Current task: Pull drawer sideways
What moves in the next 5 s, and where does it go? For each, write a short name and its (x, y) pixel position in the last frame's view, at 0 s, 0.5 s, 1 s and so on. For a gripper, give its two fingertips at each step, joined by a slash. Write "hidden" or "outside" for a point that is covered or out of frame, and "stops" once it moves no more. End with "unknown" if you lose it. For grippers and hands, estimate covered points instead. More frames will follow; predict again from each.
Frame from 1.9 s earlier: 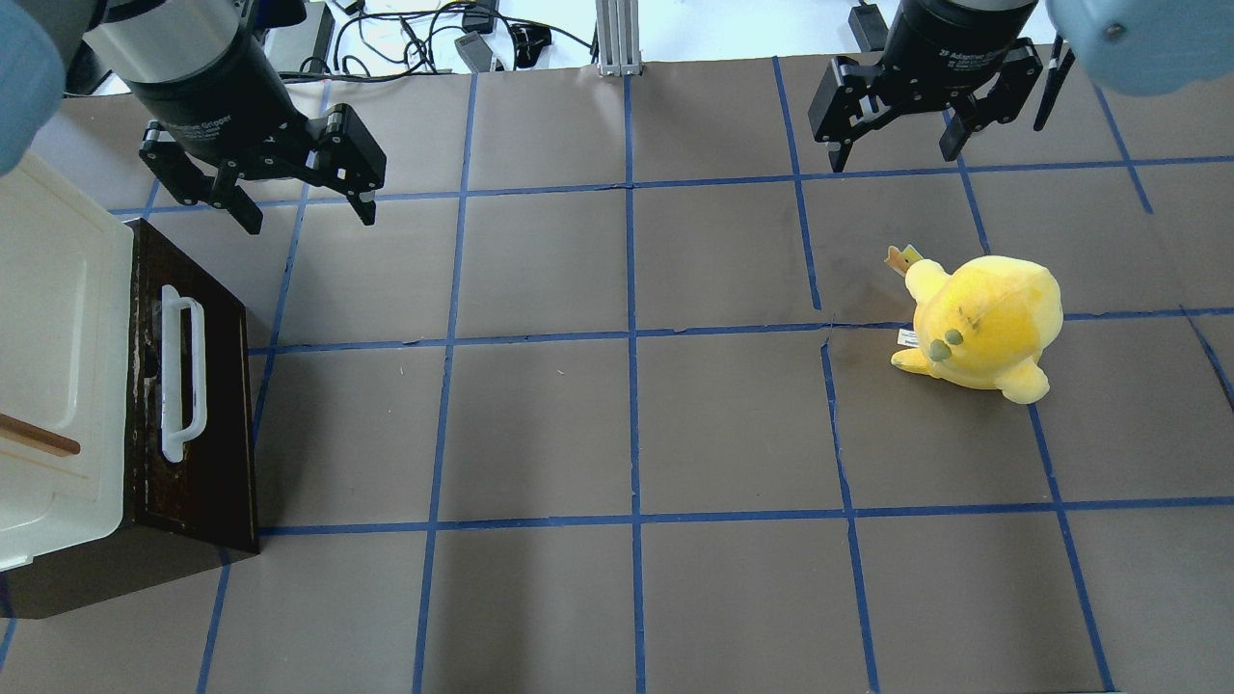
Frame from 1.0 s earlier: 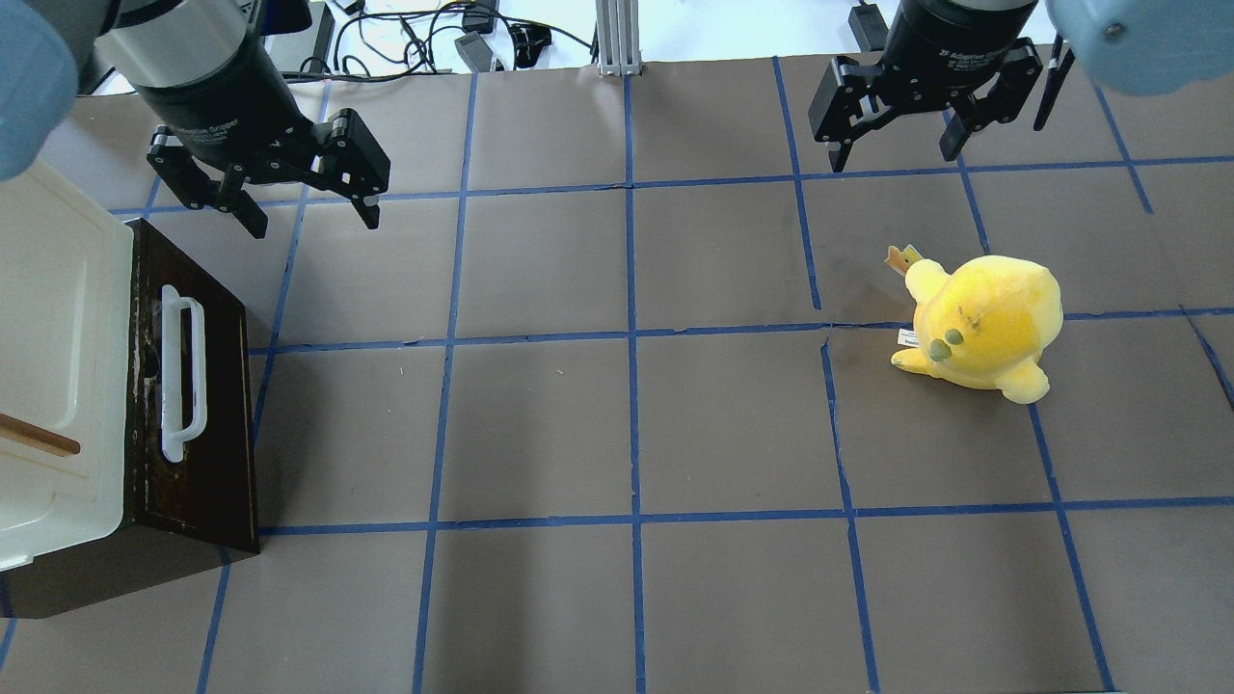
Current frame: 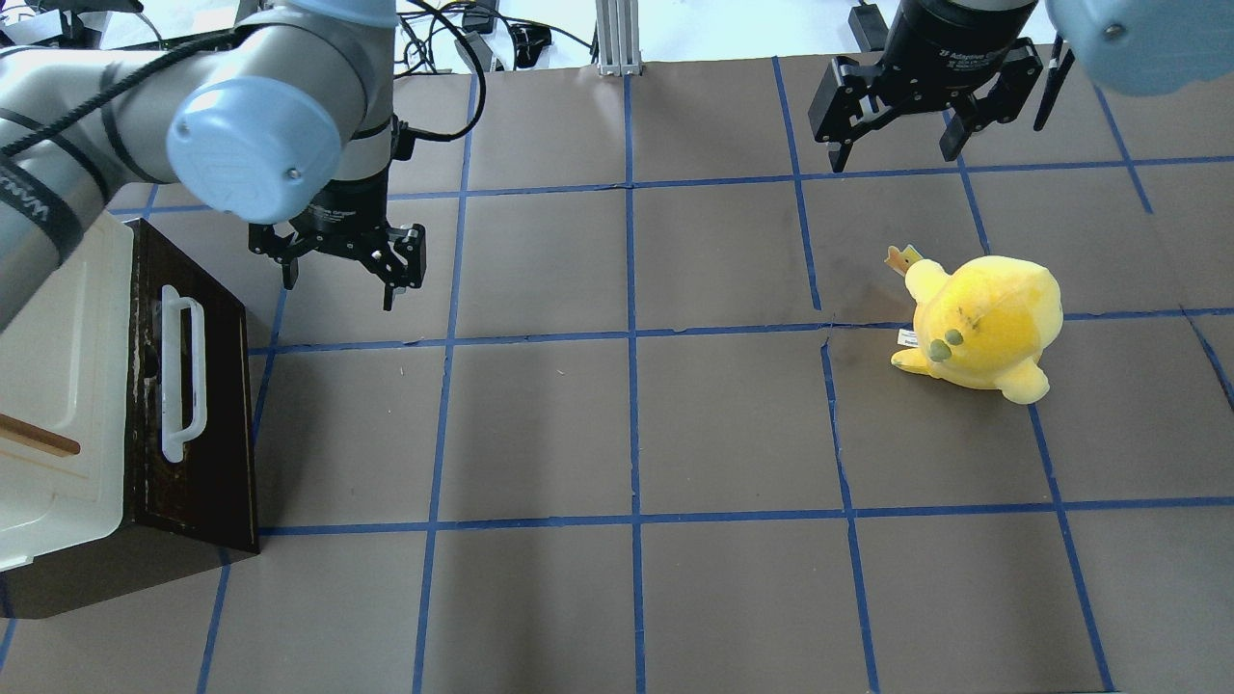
robot's left gripper: (296, 287)/(385, 305) (261, 304)/(337, 347) (233, 318)/(296, 367) (232, 317)/(286, 367) (218, 315)/(275, 360) (184, 317)/(242, 362) (176, 327)/(226, 368) (179, 337)/(212, 365) (180, 335)/(210, 363) (181, 338)/(199, 355) (180, 341)/(194, 354)

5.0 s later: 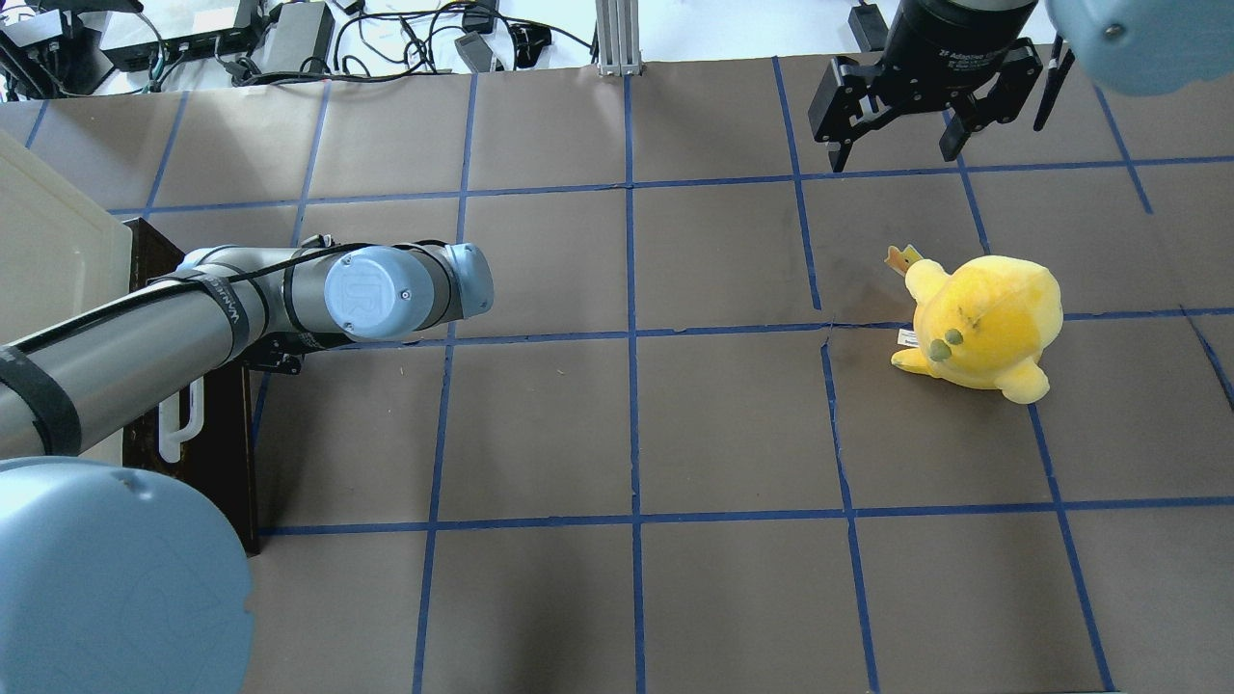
dark wooden drawer with white handle: (112, 389) (117, 388) (127, 386) (137, 384) (148, 381) (157, 379) (166, 377) (178, 374) (188, 372) stops
robot's left gripper: (180, 341)/(194, 354) (185, 336)/(199, 349) (196, 332)/(210, 345) (206, 329)/(219, 342) (216, 326)/(229, 339) (227, 323)/(239, 336) (238, 321)/(250, 334) (250, 317)/(262, 331) (261, 311)/(273, 324) (266, 310)/(277, 324) (273, 309)/(284, 323)

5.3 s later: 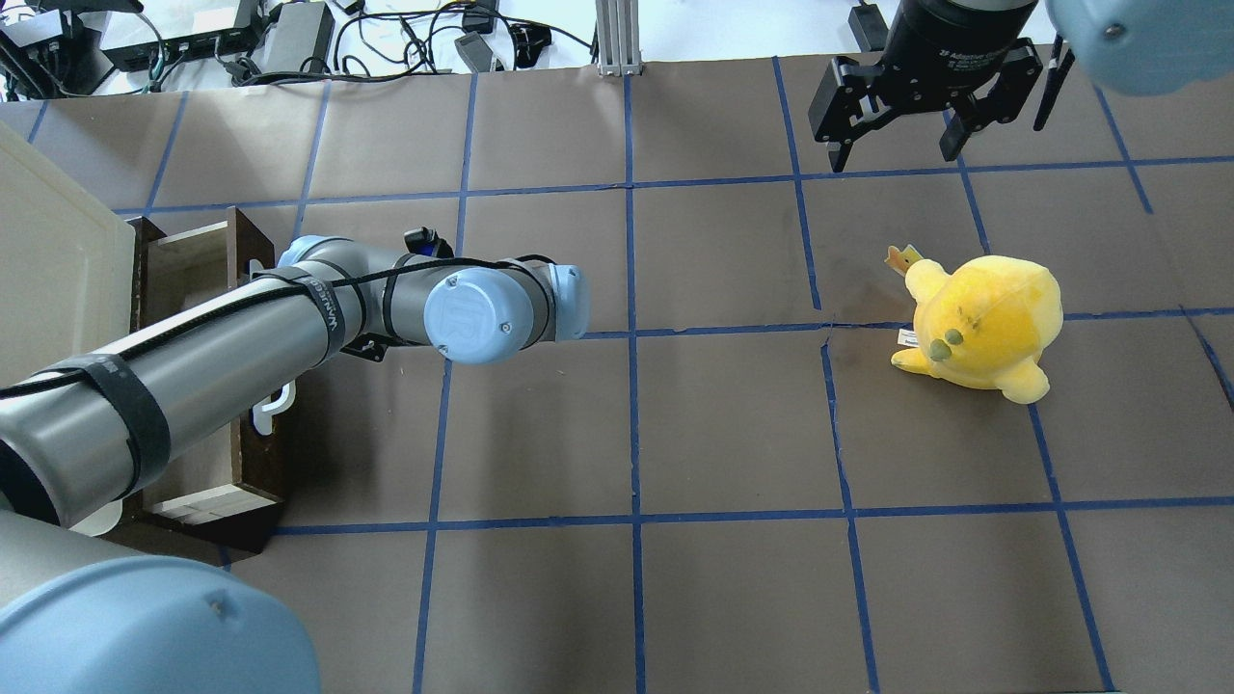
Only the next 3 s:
robot's left gripper: (273, 310)/(284, 323) (268, 302)/(293, 333) (276, 295)/(305, 326) (271, 268)/(313, 299) (268, 295)/(326, 314) (306, 314)/(372, 313) (291, 278)/(392, 268)

